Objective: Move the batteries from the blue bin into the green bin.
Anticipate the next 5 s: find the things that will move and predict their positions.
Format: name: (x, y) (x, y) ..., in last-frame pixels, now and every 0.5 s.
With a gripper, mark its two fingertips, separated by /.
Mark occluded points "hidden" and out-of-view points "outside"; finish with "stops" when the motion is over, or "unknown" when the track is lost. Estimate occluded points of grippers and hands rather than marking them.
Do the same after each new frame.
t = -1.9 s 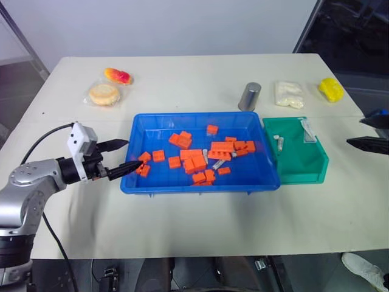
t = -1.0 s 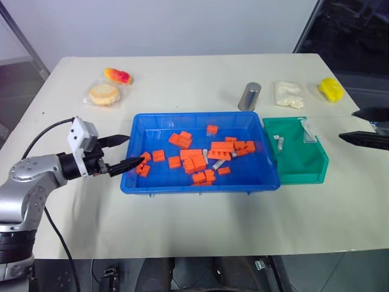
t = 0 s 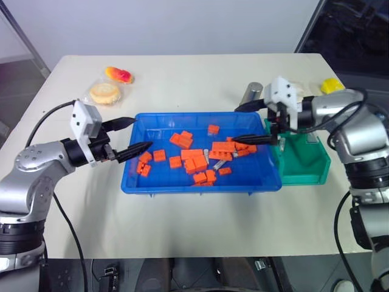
grey battery: (219, 164) (219, 164) hidden (232, 163) stops
long orange block: (222, 147) (222, 147) (219, 145) (214, 144) (214, 144) (213, 145) (213, 145) hidden hidden hidden hidden
long orange block: (219, 155) (219, 155) (221, 155) (224, 148) (229, 127) (230, 133) (229, 131) (230, 130) (232, 130) (235, 131) hidden
left gripper: (137, 120)/(153, 142) (138, 125)/(156, 147) (139, 123)/(157, 145) (138, 125)/(156, 145) (142, 126)/(160, 147) (134, 126)/(153, 148) (137, 128)/(153, 153) (135, 129)/(153, 153) (134, 125)/(153, 149) stops
right gripper: (234, 110)/(232, 139) (210, 137)/(213, 167) (212, 143)/(214, 162) (215, 145)/(212, 153) (220, 125)/(221, 132) (211, 120)/(213, 140) (207, 141)/(210, 160) (200, 143)/(204, 161) (198, 152)/(200, 162) (203, 155)/(203, 162) (212, 148)/(212, 162)

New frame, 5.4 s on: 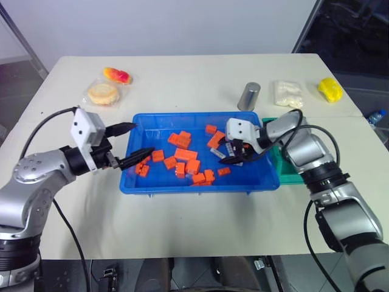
grey battery: (218, 153) (220, 138) (224, 118) (286, 130) (294, 147) hidden hidden hidden hidden (300, 153) (300, 153)
grey battery: (235, 162) (235, 162) (236, 162) (234, 162) (233, 161) (235, 162) (239, 163) (238, 163) (239, 163) (237, 155) (277, 134)
left gripper: (137, 125)/(155, 148) (145, 124)/(162, 148) (154, 121)/(169, 147) (178, 117)/(187, 145) (175, 117)/(184, 144) (168, 121)/(179, 147) (162, 125)/(174, 150) (162, 124)/(175, 149) (162, 124)/(177, 148) (163, 123)/(178, 148) (173, 121)/(184, 148)
right gripper: (219, 142)/(219, 162) (222, 131)/(221, 144) (224, 116)/(223, 122) (288, 127)/(284, 133) (301, 105)/(286, 126) (280, 120)/(268, 145) (254, 148)/(249, 173) (245, 152)/(243, 177) (237, 156)/(237, 175) (235, 150)/(235, 159) (276, 131)/(276, 138)

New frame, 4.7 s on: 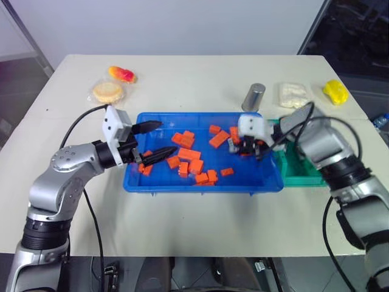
grey battery: (236, 150) (304, 124) (292, 154) (293, 156) hidden (293, 156) hidden hidden hidden hidden hidden
grey battery: (231, 145) (231, 145) (229, 144) (233, 145) (233, 145) (235, 141) (232, 141) (227, 134) (216, 133) (211, 133) (211, 134)
long orange block: (219, 139) (219, 139) (217, 139) (221, 139) (221, 139) (221, 139) (220, 139) (212, 141) (204, 142) (199, 142) (198, 142)
small orange block: (215, 130) (215, 130) (212, 129) (217, 130) (216, 130) (216, 130) (215, 130) (204, 126) (165, 130) (159, 131) (159, 131)
left gripper: (162, 123)/(177, 148) (181, 120)/(188, 148) (183, 123)/(190, 151) (173, 128)/(183, 156) (170, 132)/(182, 158) (171, 132)/(184, 158) (173, 130)/(185, 156) (173, 130)/(186, 156) (173, 130)/(186, 156) (165, 133)/(176, 159) (155, 127)/(168, 153)
right gripper: (235, 145)/(235, 151) (304, 122)/(303, 128) (293, 126)/(284, 143) (238, 118)/(224, 135) (230, 144)/(216, 159) (243, 136)/(229, 152) (235, 138)/(221, 153) (232, 136)/(223, 144) (230, 139)/(225, 144) (226, 133)/(219, 148) (217, 130)/(212, 146)

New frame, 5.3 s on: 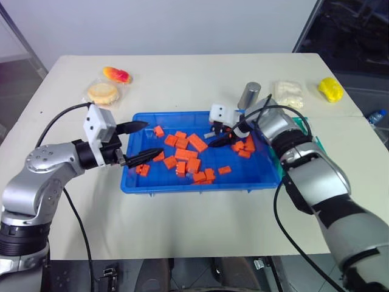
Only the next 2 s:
grey battery: (211, 134) (224, 111) (263, 106) (298, 133) (286, 147)
left gripper: (149, 123)/(164, 149) (157, 120)/(171, 145) (176, 119)/(188, 144) (196, 127)/(204, 153) (165, 89)/(181, 114)
right gripper: (211, 129)/(208, 145) (224, 106)/(221, 115) (265, 103)/(262, 108) (309, 123)/(301, 133) (339, 89)/(313, 107)

